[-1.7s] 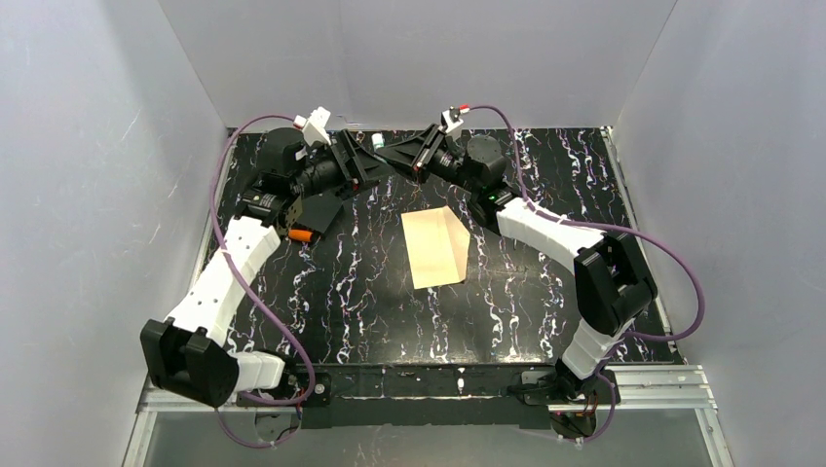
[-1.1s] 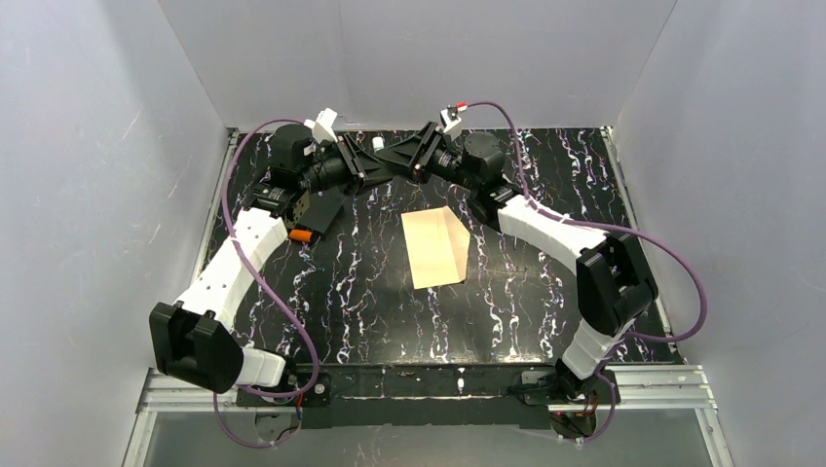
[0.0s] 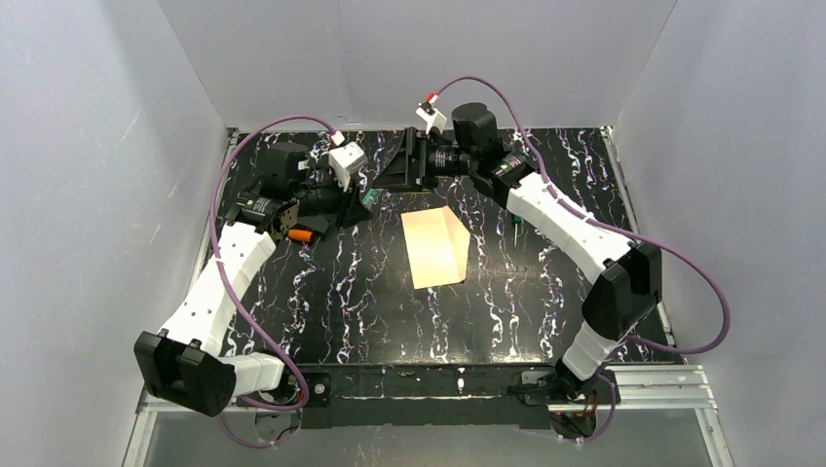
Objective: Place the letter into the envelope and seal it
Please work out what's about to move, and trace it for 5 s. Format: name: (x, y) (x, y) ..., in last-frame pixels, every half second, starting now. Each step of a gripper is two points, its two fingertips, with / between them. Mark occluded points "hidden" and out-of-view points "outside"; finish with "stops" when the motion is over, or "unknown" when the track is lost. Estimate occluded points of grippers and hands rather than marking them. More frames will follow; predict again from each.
green and white glue stick: (370, 197) (369, 199) (368, 200) (368, 202) (368, 202) (369, 202) (370, 209) stops
small white cap: (378, 191) hidden hidden hidden hidden hidden (379, 205) (381, 207) (384, 209) (385, 213) hidden
robot's left gripper: (369, 210)/(372, 214) (369, 211)/(372, 216) (367, 215)/(370, 220) (365, 213)/(368, 218) (363, 211)/(369, 220) (375, 210)/(377, 213) (375, 214)/(377, 218) (372, 225)/(374, 230) stops
robot's right gripper: (373, 183)/(388, 188) (373, 191)/(381, 194) (370, 189)/(378, 192) (371, 194)/(380, 198) (374, 195)/(378, 197) (373, 196)/(377, 198) (401, 188)/(404, 190) (428, 172)/(428, 172) (392, 206)/(404, 214) (378, 206)/(387, 214) (377, 206)/(380, 209)

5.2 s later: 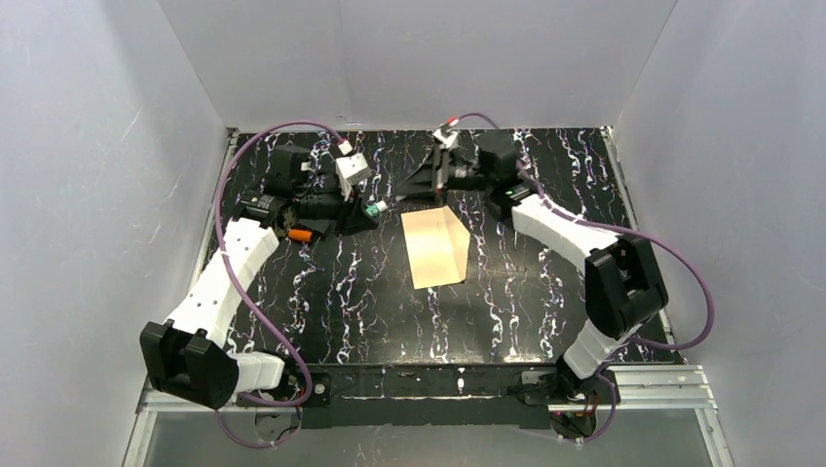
green and white glue stick: (373, 209) (371, 207) (370, 206) (369, 205) (371, 195) (377, 174) (386, 167) (395, 160) (392, 179) (393, 186) (388, 154)
robot's left gripper: (375, 219)/(378, 224) (370, 221)/(372, 225) (372, 215)/(375, 219) (373, 217)/(375, 221) (373, 216)/(376, 220) (395, 173)/(397, 175) (408, 171)/(410, 173) (408, 170)/(411, 172) (405, 169)/(412, 173) (409, 179)/(411, 180) (398, 148)/(401, 147)
robot's right gripper: (394, 189)/(395, 194) (445, 170)/(450, 173) (512, 270)/(519, 271) (511, 269)/(520, 270) (502, 263)/(525, 267) (457, 174)/(477, 182) (396, 146)/(408, 152) (392, 141)/(394, 142) (389, 149)/(393, 148) (380, 153)/(395, 152) (398, 156)/(412, 152)

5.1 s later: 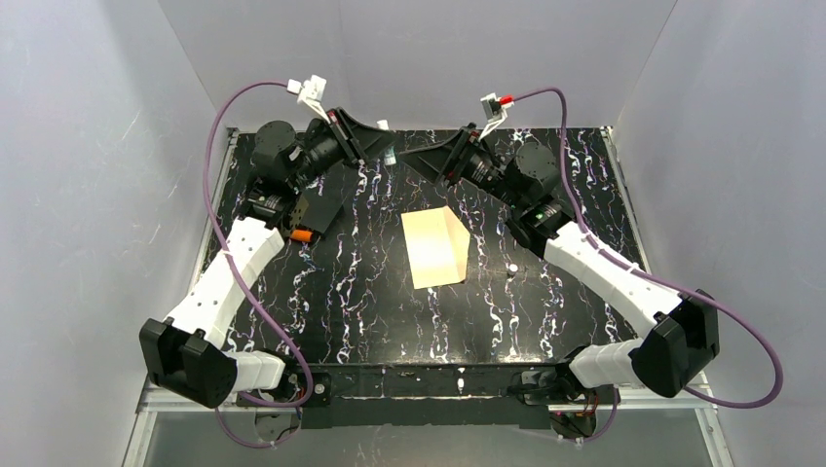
green and white glue stick: (386, 142) (385, 125) (386, 123) (385, 123) (387, 119) (381, 114) (367, 112) (367, 118) (368, 122) (368, 125) (368, 144)
robot's left gripper: (395, 134)/(398, 134) (394, 115)/(397, 115) (396, 113)/(398, 113) (396, 114)/(398, 114) (402, 110)/(402, 114) (387, 100)/(389, 101) (374, 101)/(376, 101) (375, 107)/(377, 107) (376, 110)/(378, 110) (375, 113)/(377, 114) (382, 146)/(381, 154)
robot's right gripper: (398, 154)/(409, 150) (388, 149)/(395, 146) (386, 141)/(388, 140) (385, 142)/(386, 141) (388, 141)/(384, 140) (390, 133)/(393, 124) (364, 152)/(386, 140) (364, 149)/(386, 138) (362, 144)/(383, 133) (369, 144)/(371, 143) (373, 176)/(372, 172)

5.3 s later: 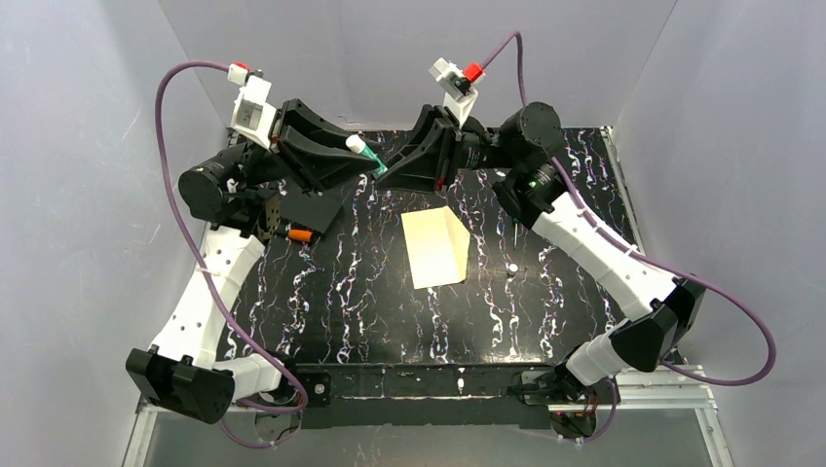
green and white glue stick: (368, 155) (349, 114) (350, 115) (350, 114) (348, 111) (351, 113) (359, 126) (355, 127) (351, 123) (357, 127) (360, 125)
robot's left gripper: (379, 148)/(378, 156) (355, 102)/(355, 102) (354, 104)/(354, 102) (353, 103)/(353, 101) (353, 102)/(353, 101) (359, 100)/(360, 104) (371, 124)/(370, 132) (361, 104)/(361, 107) (358, 116)/(355, 111) (363, 120)/(360, 115) (365, 116)/(362, 111)
robot's right gripper: (374, 179)/(371, 171) (384, 153)/(397, 124) (361, 135)/(380, 109) (361, 127)/(374, 109) (358, 126)/(360, 122) (357, 129)/(358, 125) (369, 152)/(366, 148) (393, 146)/(398, 122) (365, 155)/(393, 117) (355, 143)/(387, 101) (352, 124)/(370, 101)

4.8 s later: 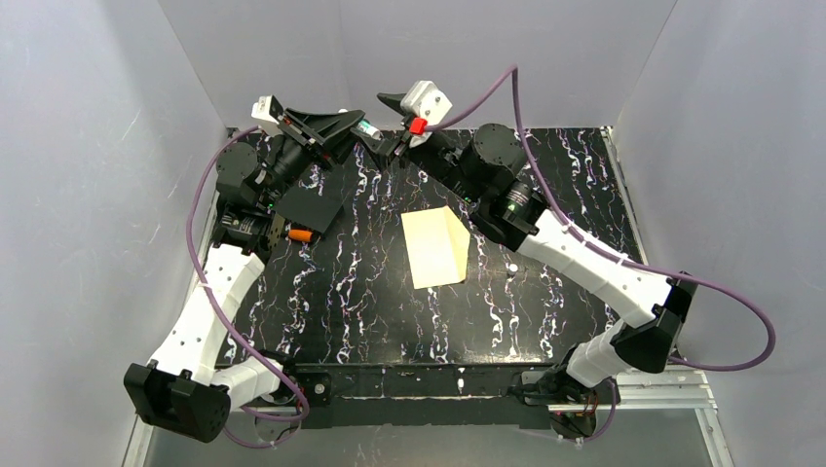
robot's left gripper: (366, 117)/(363, 111) (364, 116)/(362, 111) (364, 116)/(361, 110) (364, 121)/(359, 105) (363, 114)/(361, 109) (364, 113)/(362, 108) (364, 111)/(361, 105) (364, 108)/(360, 102) (362, 105)/(358, 98) (368, 129)/(354, 101) (316, 209)/(347, 191)
robot's right gripper: (351, 128)/(376, 96) (349, 130)/(366, 104) (354, 127)/(361, 118) (357, 131)/(363, 122) (359, 136)/(365, 127) (351, 136)/(365, 117) (342, 142)/(358, 118) (350, 127)/(357, 116) (345, 120)/(352, 110) (354, 119)/(361, 111) (422, 188)/(430, 186)

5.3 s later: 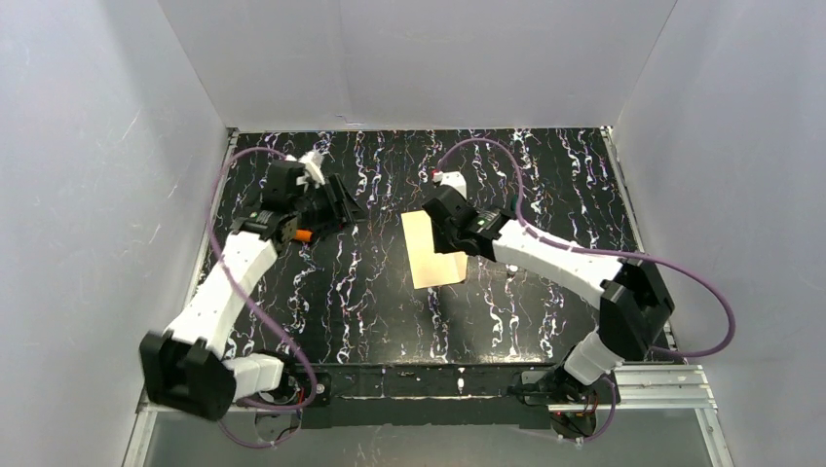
robot's left gripper: (353, 224)/(368, 216) (403, 213)/(407, 209) (414, 226)/(416, 224) (412, 231)/(413, 229) (411, 232)/(412, 231) (414, 230)/(414, 229) stops
robot's right gripper: (439, 242)/(446, 241) (436, 240)/(443, 240) (431, 244)/(439, 243) (428, 241)/(435, 239) (425, 228)/(432, 227) (425, 240)/(431, 237) (424, 253)/(430, 249) (422, 247)/(428, 243) (427, 233)/(434, 230) (425, 254)/(431, 250) (423, 245)/(429, 241)

